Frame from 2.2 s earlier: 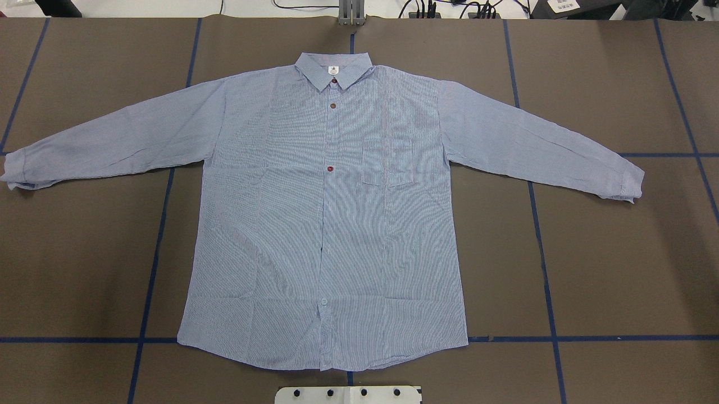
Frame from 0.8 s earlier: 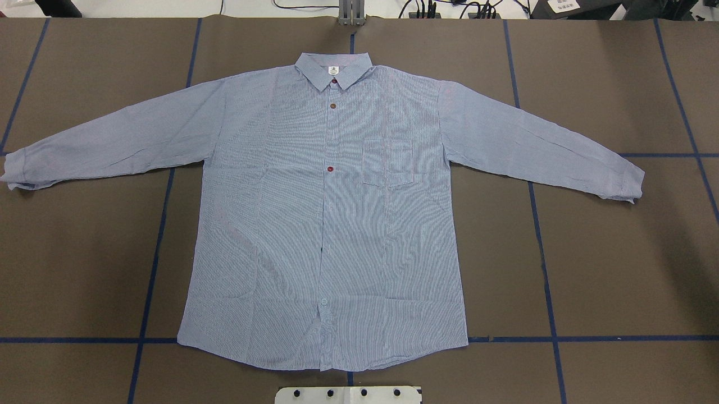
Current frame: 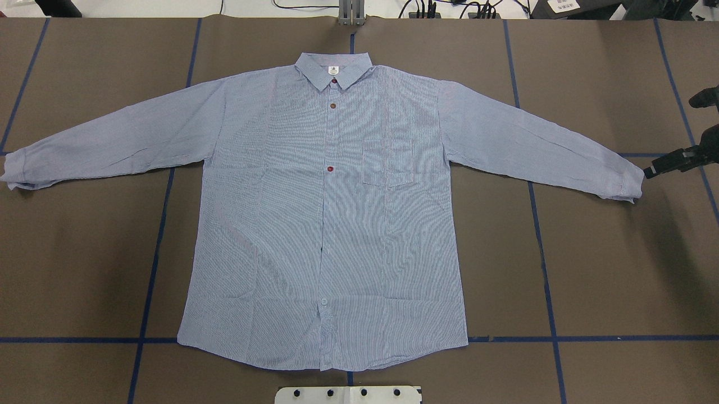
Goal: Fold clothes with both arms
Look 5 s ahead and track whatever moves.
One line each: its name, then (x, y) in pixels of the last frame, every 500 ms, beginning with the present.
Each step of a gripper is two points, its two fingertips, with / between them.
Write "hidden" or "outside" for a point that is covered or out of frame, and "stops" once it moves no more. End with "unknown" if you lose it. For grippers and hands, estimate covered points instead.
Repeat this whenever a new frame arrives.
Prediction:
blue striped shirt: (325, 200) (325, 200) (325, 200) (325, 200) (325, 200) (325, 200) (324, 200) (323, 199) (319, 198) (311, 201) (304, 203)
robot's right gripper: (647, 174)/(679, 168) (618, 177)/(652, 176) (619, 189)/(654, 189) (621, 193)/(653, 193) (619, 194)/(642, 193) (620, 193)/(636, 193) (625, 191)/(627, 191) (613, 171)/(615, 171) (594, 117)/(596, 116) (525, 67)/(527, 67) (436, 29)/(438, 29)

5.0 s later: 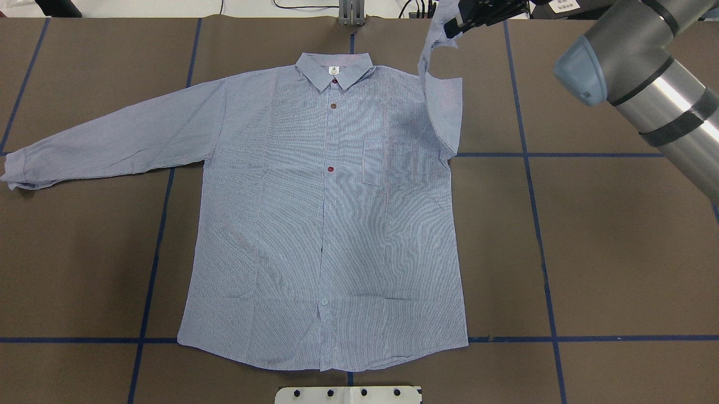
robot's left gripper: outside outside outside outside outside outside outside outside outside outside/(6, 124) outside/(5, 141)
robot's right gripper: (443, 31)/(444, 32) (383, 27)/(385, 27) (347, 49)/(349, 49) (314, 79)/(316, 79) (295, 110)/(297, 110) (283, 137)/(284, 136) (268, 147)/(282, 143) (251, 149)/(291, 139) (271, 133)/(311, 125) (301, 108)/(344, 102) (346, 101)/(390, 98)

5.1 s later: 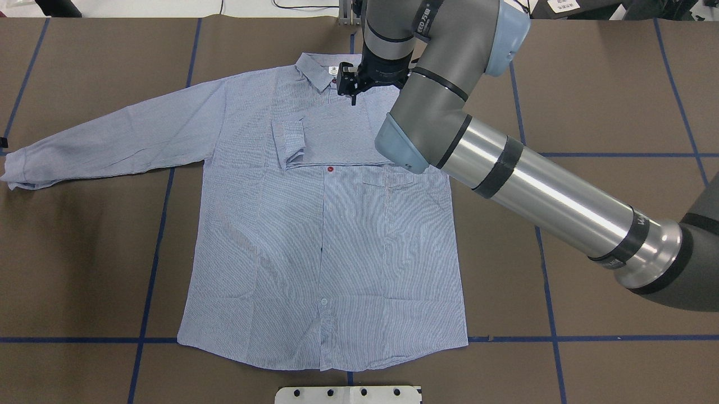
robot's left gripper: outside/(6, 145) outside/(31, 162) (4, 168)/(33, 164) (3, 171)/(31, 166) outside/(23, 174) outside/(24, 176) (7, 185)/(35, 181) (10, 188)/(37, 184) (26, 182)/(29, 182) (41, 166)/(42, 165) (95, 119)/(96, 118)
robot's right gripper: (354, 102)/(398, 99) (371, 105)/(416, 101) (373, 105)/(418, 101) (372, 105)/(417, 101) (373, 105)/(418, 101) (374, 105)/(419, 100) (375, 104)/(420, 100) (374, 103)/(419, 99) (375, 103)/(420, 99) (394, 101)/(439, 98) (480, 111)/(523, 106)

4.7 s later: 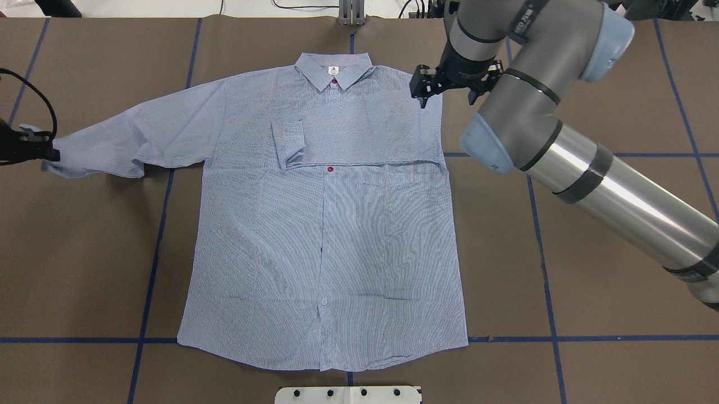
blue striped shirt: (304, 206) (313, 209) (321, 211) (325, 215) stops
robot's left gripper: (56, 156)/(57, 156) (113, 95)/(114, 95) (152, 58)/(153, 58) (221, 56)/(222, 55) (276, 87)/(277, 87) (301, 103)/(302, 102) (338, 120)/(339, 119) (358, 141)/(359, 140) (373, 154)/(373, 154) (384, 168)/(385, 168) (389, 183)/(390, 183)
robot's right gripper: (423, 105)/(467, 101) (507, 117)/(551, 112) (536, 129)/(580, 124) stops

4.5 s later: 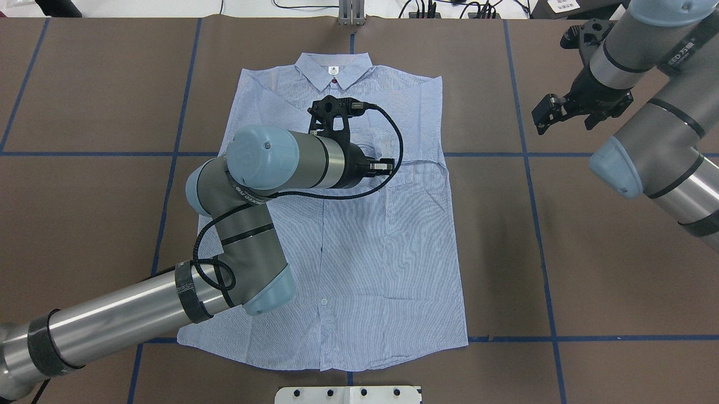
robot's left gripper: (385, 169)/(386, 169) (389, 184)/(390, 184) (396, 190)/(409, 193) (390, 194)/(428, 202) (371, 185)/(411, 190) (302, 180)/(340, 183) (247, 180)/(289, 182) (223, 187)/(265, 189) (220, 188)/(263, 189) stops
robot's right gripper: (540, 131)/(584, 126) (537, 129)/(581, 125) (536, 129)/(581, 125) (535, 130)/(579, 126) (519, 141)/(561, 140) (480, 184)/(521, 187) (452, 244)/(495, 247) (435, 299)/(478, 300) (432, 323)/(475, 322) (438, 330)/(481, 329) (444, 332)/(474, 332)

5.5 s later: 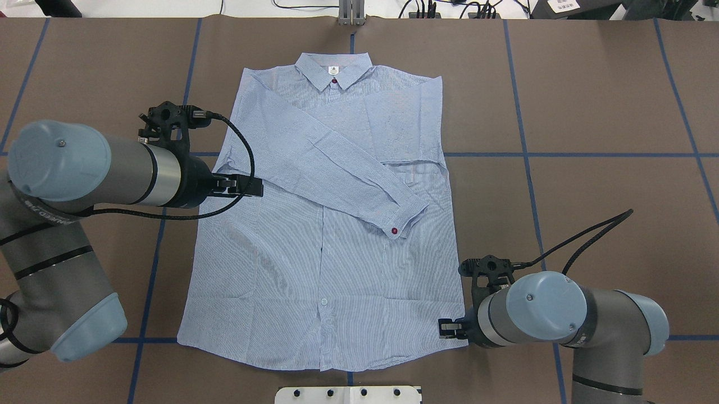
robot's left gripper: (217, 189)/(260, 190) (218, 190)/(261, 190) (218, 190)/(261, 190) (218, 190)/(261, 190) (219, 190)/(262, 190) (219, 190)/(262, 190) (209, 196)/(252, 195) (167, 235)/(210, 230) (175, 297)/(218, 285) (170, 323)/(214, 309) (168, 328)/(210, 315)
robot's right gripper: (447, 333)/(472, 332) (447, 334)/(473, 333) (449, 335)/(471, 335) (450, 337)/(471, 336) (457, 338)/(464, 337) (460, 337)/(461, 337) (460, 339)/(460, 339) (459, 339)/(459, 339) (459, 334)/(459, 334) stops

